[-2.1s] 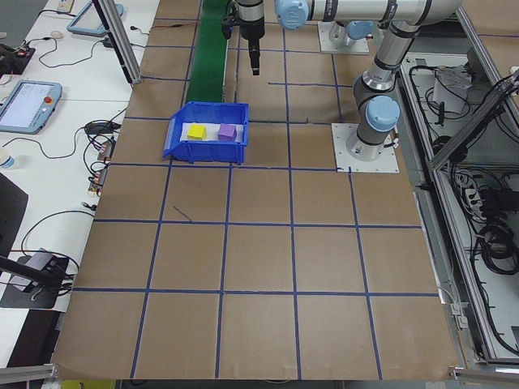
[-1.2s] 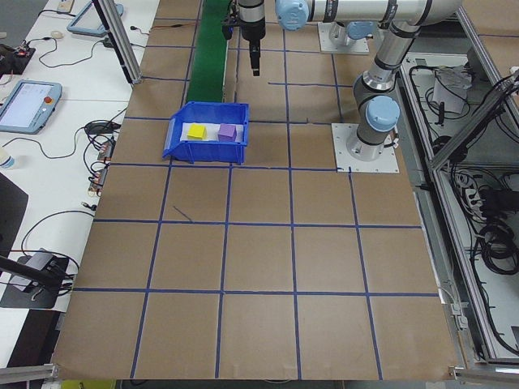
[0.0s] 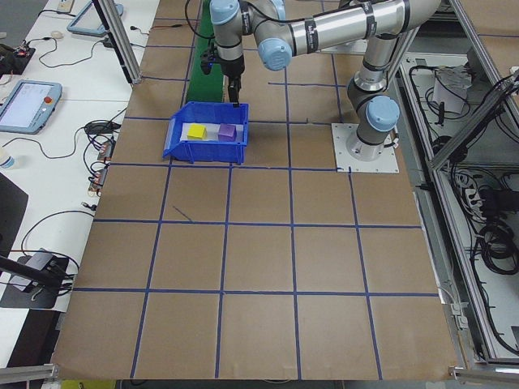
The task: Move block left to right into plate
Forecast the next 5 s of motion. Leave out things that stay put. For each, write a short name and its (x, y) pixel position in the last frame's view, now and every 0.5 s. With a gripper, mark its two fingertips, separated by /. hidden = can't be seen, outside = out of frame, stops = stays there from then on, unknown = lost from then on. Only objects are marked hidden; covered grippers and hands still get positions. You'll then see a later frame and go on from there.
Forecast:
purple block: (227, 132) (227, 132) (227, 132) (227, 132) (222, 123) (216, 108) (213, 93) (210, 77) (209, 73) stops
robot's left gripper: (236, 105)/(238, 88) (225, 125)/(227, 108) (227, 137)/(230, 120) (233, 141)/(234, 135) (224, 129)/(225, 125) (217, 86)/(219, 82) (214, 74)/(215, 70) (213, 81)/(215, 75) (209, 88)/(214, 74) (205, 85)/(209, 71) (196, 101)/(200, 86)

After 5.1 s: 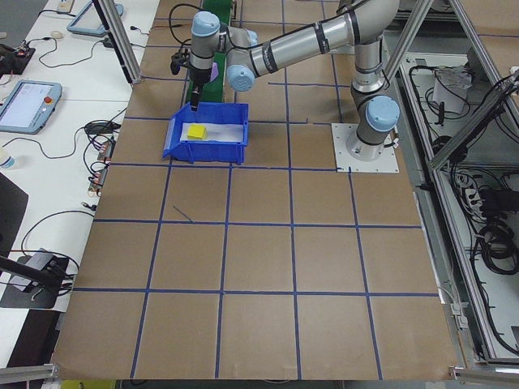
purple block: (209, 71) (210, 66) (210, 61) (210, 56) (211, 52) (212, 49) hidden hidden hidden hidden (213, 28)
yellow block: (196, 132) (196, 132) (196, 132) (196, 120) (197, 96) (198, 79) (202, 80) (205, 82) (206, 78) (207, 74) (207, 69)
robot's left gripper: (194, 107)/(199, 92) (194, 127)/(198, 112) (195, 138)/(200, 122) (196, 139)/(197, 134) (192, 120)/(193, 116) (199, 76)/(201, 71) (205, 76)/(208, 71) (202, 87)/(209, 74) (202, 81)/(208, 67) (230, 83)/(231, 68) (253, 81)/(253, 65)

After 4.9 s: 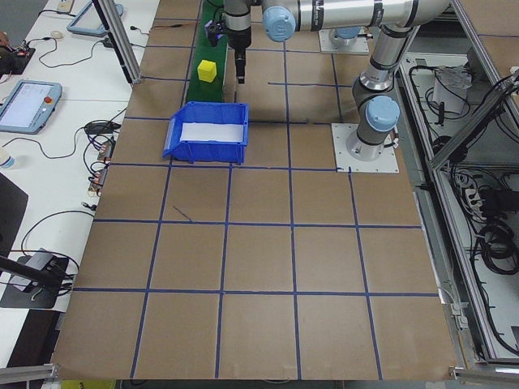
purple block: (213, 29) (214, 25) (215, 21) (215, 18) (216, 15) hidden hidden hidden hidden hidden hidden
yellow block: (207, 70) (208, 65) (208, 60) (209, 55) (209, 51) (210, 46) (210, 41) (211, 37) (212, 33) (213, 29) (213, 25)
robot's left gripper: (250, 82)/(250, 66) (255, 80)/(254, 63) (255, 80)/(254, 64) (255, 80)/(255, 63) (255, 80)/(254, 64) (255, 81)/(254, 64) (255, 81)/(255, 64) (255, 81)/(255, 64) (255, 81)/(255, 64) (257, 78)/(257, 61) (259, 75)/(257, 58)
robot's right gripper: outside (223, 0)/outside (218, 8)/(223, 3) (214, 12)/(220, 8) (211, 17)/(216, 14) (215, 21)/(218, 19) (220, 10)/(222, 7) outside outside outside outside

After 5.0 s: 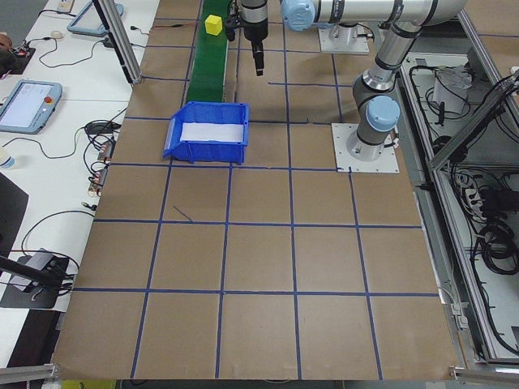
yellow block: (213, 25) (214, 21) (214, 18) (215, 15) (215, 13) hidden hidden hidden hidden hidden hidden
robot's right gripper: outside outside outside (213, 6)/(217, 0) (212, 17)/(216, 12) (217, 18)/(218, 15) (225, 1)/outside outside outside outside outside

